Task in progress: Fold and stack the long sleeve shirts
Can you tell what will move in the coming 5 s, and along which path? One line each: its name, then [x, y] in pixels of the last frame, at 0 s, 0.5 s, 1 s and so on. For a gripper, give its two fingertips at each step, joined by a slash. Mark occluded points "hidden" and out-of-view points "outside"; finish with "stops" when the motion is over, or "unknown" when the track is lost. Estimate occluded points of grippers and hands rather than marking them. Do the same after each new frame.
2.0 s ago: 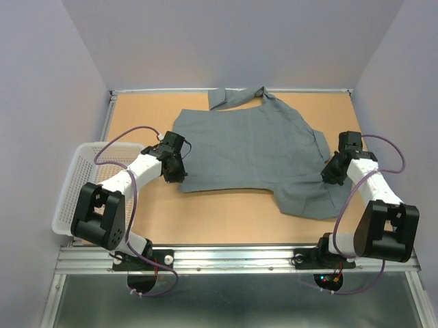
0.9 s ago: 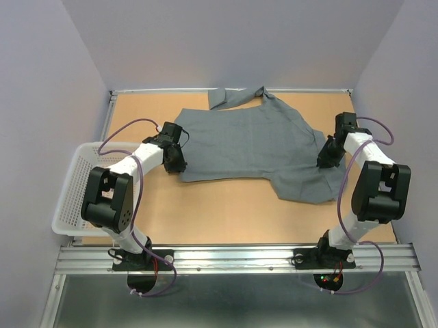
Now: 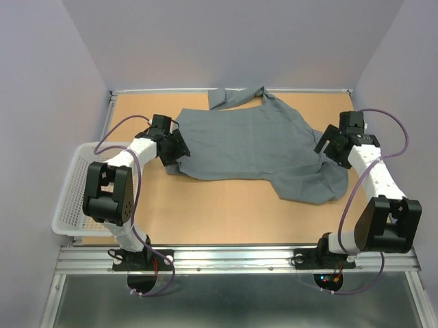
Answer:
grey long sleeve shirt: [257, 145] [257, 145] [257, 145] [253, 139] [253, 139] [253, 139] [253, 139] [253, 139] [248, 138] stops
robot's left gripper: [177, 162]/[190, 155] [178, 161]/[191, 154] [179, 164]/[191, 157] [177, 166]/[190, 159] [176, 166]/[190, 159] [163, 146]/[182, 136] [195, 159]/[215, 156] [194, 166]/[213, 163] [194, 166]/[213, 163] [193, 168]/[211, 164] [186, 167]/[205, 162]
robot's right gripper: [320, 152]/[340, 163] [330, 185]/[342, 198] [329, 193]/[329, 193] [338, 150]/[338, 150] [310, 132]/[324, 143] [331, 124]/[347, 137] [348, 157]/[355, 173] [341, 159]/[343, 165] [328, 126]/[328, 126] [300, 111]/[311, 126] [312, 141]/[320, 149]

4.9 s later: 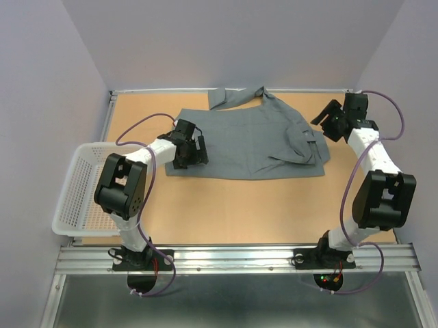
robot's left gripper: [187, 167]/[206, 163] [186, 169]/[205, 164] [187, 181]/[206, 178] [186, 178]/[207, 177] [185, 177]/[205, 175] [184, 177]/[205, 175] [184, 177]/[205, 174] [182, 169]/[203, 168] [182, 156]/[204, 154] [179, 153]/[200, 148] [178, 152]/[199, 145]
robot's right gripper: [313, 122]/[323, 132] [312, 173]/[316, 179] [327, 162]/[336, 173] [319, 129]/[326, 139] [310, 139]/[313, 145] [307, 135]/[311, 140] [308, 139]/[308, 139] [302, 104]/[302, 104] [261, 113]/[261, 113] [225, 117]/[225, 117] [224, 108]/[224, 108]

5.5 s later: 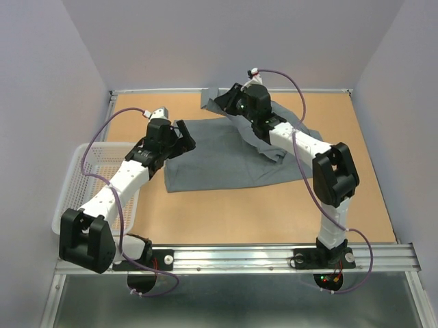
robot's left gripper: [174, 150]/[193, 142] [178, 133]/[197, 126] [194, 125]/[211, 126] [205, 120]/[216, 121] [209, 122]/[219, 123] [211, 124]/[217, 124] [212, 122]/[212, 122] [206, 87]/[206, 87] [224, 80]/[224, 80] [234, 65]/[234, 65] [247, 68]/[247, 68]
robot's right gripper: [215, 99]/[219, 100] [225, 112]/[241, 114] [257, 150]/[275, 151] [260, 153]/[277, 153] [260, 154]/[277, 155] [260, 154]/[277, 155] [261, 154]/[279, 155] [270, 152]/[286, 155] [275, 157]/[287, 161] [270, 158]/[277, 160] [271, 155]/[276, 158]

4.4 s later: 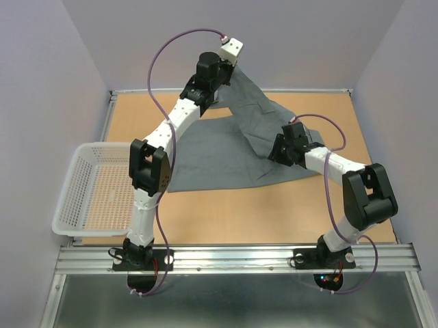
robot's left gripper: [231, 66]/[231, 66] [246, 68]/[246, 68] [253, 64]/[253, 64] [261, 64]/[261, 64] [260, 55]/[260, 55] [263, 76]/[263, 76] [264, 76]/[264, 76] [264, 75]/[264, 75] [265, 77]/[265, 77] stops
robot's right gripper: [271, 157]/[278, 160] [271, 156]/[276, 159] [268, 152]/[272, 155] [263, 148]/[266, 152] [266, 140]/[270, 144] [276, 141]/[281, 146] [303, 161]/[308, 167] [312, 164]/[316, 170] [309, 159]/[312, 165] [314, 162]/[318, 168] [286, 152]/[289, 157]

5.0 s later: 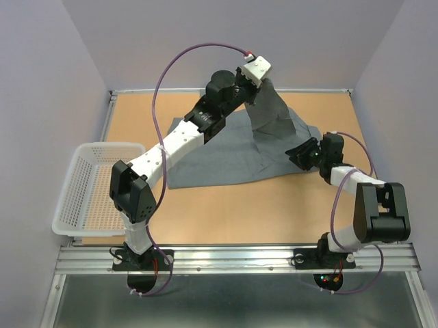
robot's left gripper: [264, 79]/[264, 79] [261, 83]/[261, 83] [253, 113]/[253, 113] [229, 163]/[229, 163] [222, 151]/[222, 151] [222, 138]/[222, 138] [212, 142]/[216, 150] [196, 132]/[214, 141] [225, 138]/[246, 141] [221, 156]/[238, 159] [224, 154]/[224, 154]
robot's right gripper: [286, 152]/[289, 157] [285, 168]/[289, 174] [296, 154]/[301, 160] [297, 155]/[302, 161] [296, 154]/[301, 160] [296, 154]/[301, 160] [296, 154]/[301, 160] [292, 145]/[299, 151] [280, 149]/[290, 155] [280, 153]/[290, 160] [280, 154]/[290, 161]

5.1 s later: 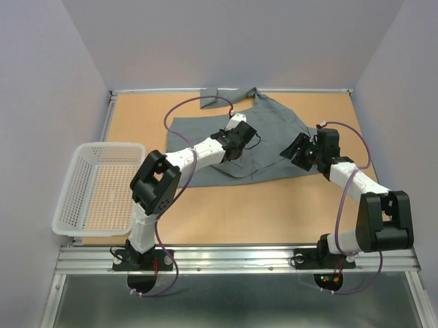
robot's left gripper: [224, 149]/[224, 149] [208, 148]/[208, 148] [206, 157]/[206, 157] [214, 140]/[214, 140] [217, 134]/[217, 134] [217, 134]/[217, 134] [219, 130]/[219, 130] [222, 129]/[222, 129] [223, 128]/[223, 128] stops
robot's right gripper: [280, 154]/[291, 161] [281, 154]/[291, 161] [280, 154]/[290, 161] [278, 136]/[289, 135] [276, 149]/[283, 146] [276, 150]/[279, 148] [278, 142]/[279, 142] [280, 137]/[288, 133] [280, 138]/[286, 138] [287, 145]/[290, 147] [292, 149]/[295, 151]

